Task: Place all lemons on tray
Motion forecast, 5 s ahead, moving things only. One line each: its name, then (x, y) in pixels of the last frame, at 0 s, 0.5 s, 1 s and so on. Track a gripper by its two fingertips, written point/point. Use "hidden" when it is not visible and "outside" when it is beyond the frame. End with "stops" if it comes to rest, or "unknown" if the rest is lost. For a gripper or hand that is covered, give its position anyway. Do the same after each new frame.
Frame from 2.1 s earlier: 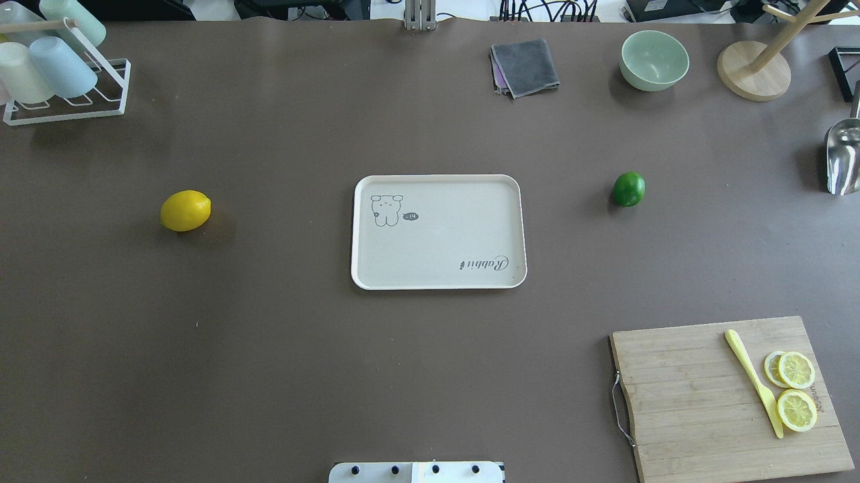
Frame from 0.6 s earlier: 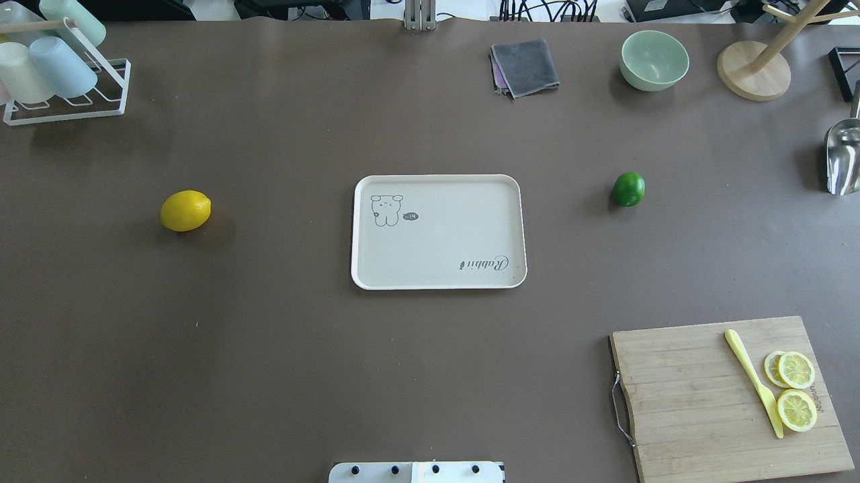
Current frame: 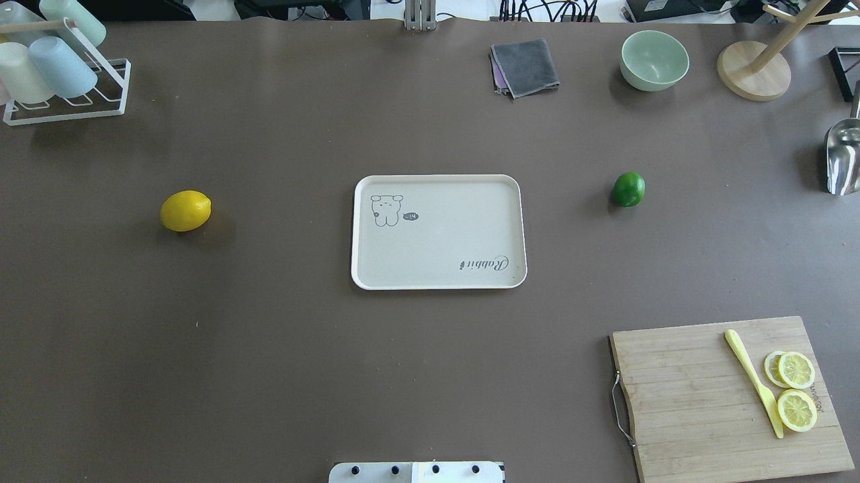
green lime: (629, 189) (629, 189) (629, 189) (629, 189) (629, 189) (629, 189) (629, 189) (629, 189) (629, 189) (628, 188) (622, 167)
robot's left gripper: outside outside outside outside outside outside outside outside/(27, 126) outside/(41, 122) stops
robot's right gripper: outside outside outside outside (741, 161)/(793, 170) (640, 173)/(688, 186) (619, 173)/(665, 186) (614, 184)/(660, 196) (608, 195)/(653, 206) (607, 194)/(639, 202) (601, 170)/(628, 178)

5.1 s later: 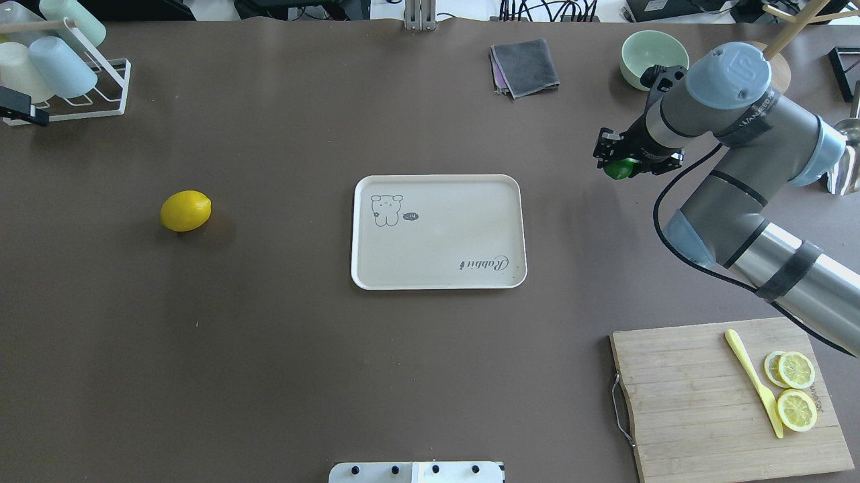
yellow lemon: (185, 211) (185, 211) (185, 211) (185, 211) (185, 211) (185, 211) (186, 211) (195, 209) (230, 202) (265, 194) (305, 190)
green lime: (621, 162) (603, 146) (597, 135) (598, 133) (600, 137) (601, 141) (590, 153) (568, 174) (558, 182) (549, 190) (538, 196)
robot's left gripper: outside/(45, 123) (65, 137)/(113, 139) (91, 142)/(133, 161) (141, 157)/(169, 190) (188, 181)/(204, 219) (196, 180)/(208, 220) (191, 184)/(202, 223) (188, 187)/(199, 226) (183, 194)/(193, 230) (221, 190)/(236, 215) (296, 186)/(324, 198)
robot's right gripper: (599, 167)/(626, 174) (580, 149)/(608, 157) (574, 137)/(602, 146) (575, 135)/(605, 144) (574, 140)/(606, 149) (578, 143)/(609, 153) (568, 151)/(599, 161) (543, 180)/(574, 188) (530, 190)/(561, 199) (526, 192)/(556, 200) (519, 199)/(549, 206)

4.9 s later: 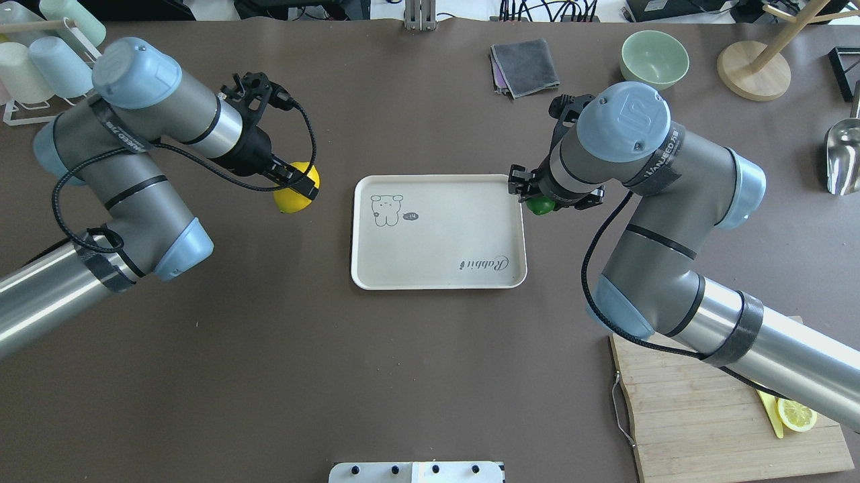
yellow lemon: (296, 188) (355, 200) (372, 207) (387, 224) (390, 230) (389, 232) (389, 233) (388, 233) (392, 231) stops
green lime: (542, 197) (513, 189) (489, 188) (485, 198) (483, 206) stops
robot's left gripper: (286, 185)/(312, 199) (343, 197)/(377, 199) (359, 208)/(394, 210) (376, 226)/(411, 230) (378, 230)/(414, 234) (374, 227)/(410, 234) (363, 208)/(411, 216) (304, 150)/(354, 155) (202, 93)/(256, 95) (42, 104)/(97, 108) outside
robot's right gripper: (520, 199)/(551, 206) (493, 190)/(523, 195) (469, 191)/(498, 195) (465, 200)/(494, 204) (465, 211)/(493, 214) (457, 216)/(497, 222) (456, 199)/(503, 207) (502, 144)/(551, 153) (589, 112)/(638, 116) (701, 115)/(749, 110) (818, 170)/outside

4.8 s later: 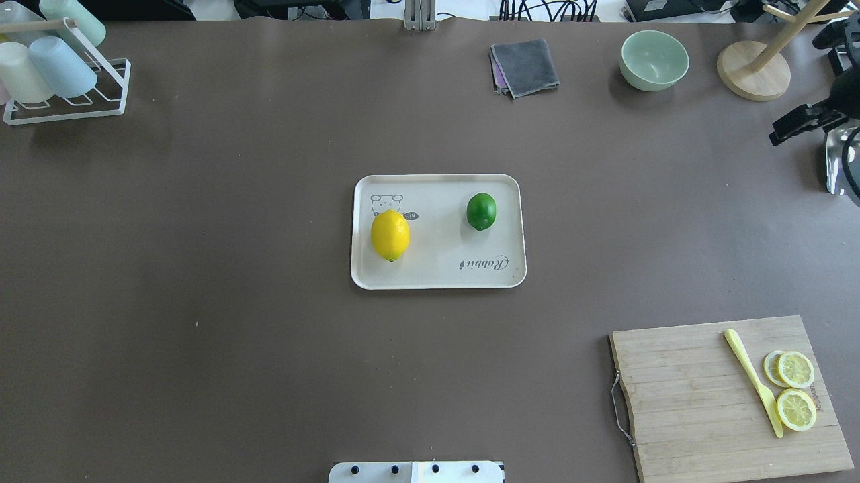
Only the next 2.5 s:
robot's right gripper: (772, 143)/(820, 131) outside outside outside outside outside

